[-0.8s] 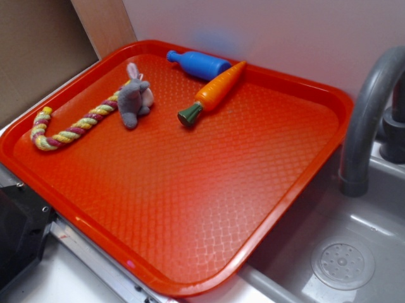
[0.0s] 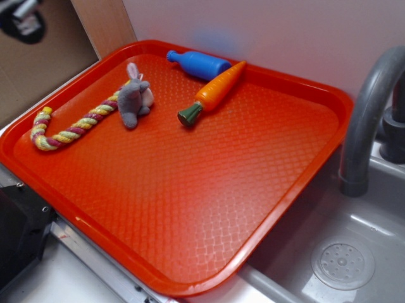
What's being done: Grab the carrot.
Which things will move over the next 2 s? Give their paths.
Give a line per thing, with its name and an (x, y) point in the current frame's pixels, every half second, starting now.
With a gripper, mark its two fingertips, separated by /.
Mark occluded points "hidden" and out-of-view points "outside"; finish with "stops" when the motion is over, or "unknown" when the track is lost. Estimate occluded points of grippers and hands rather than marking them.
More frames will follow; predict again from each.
robot's right gripper: (7, 17)/(35, 31) (105, 31)/(138, 42) (172, 62)/(204, 74) (215, 82)/(243, 95) (223, 92)/(250, 108)

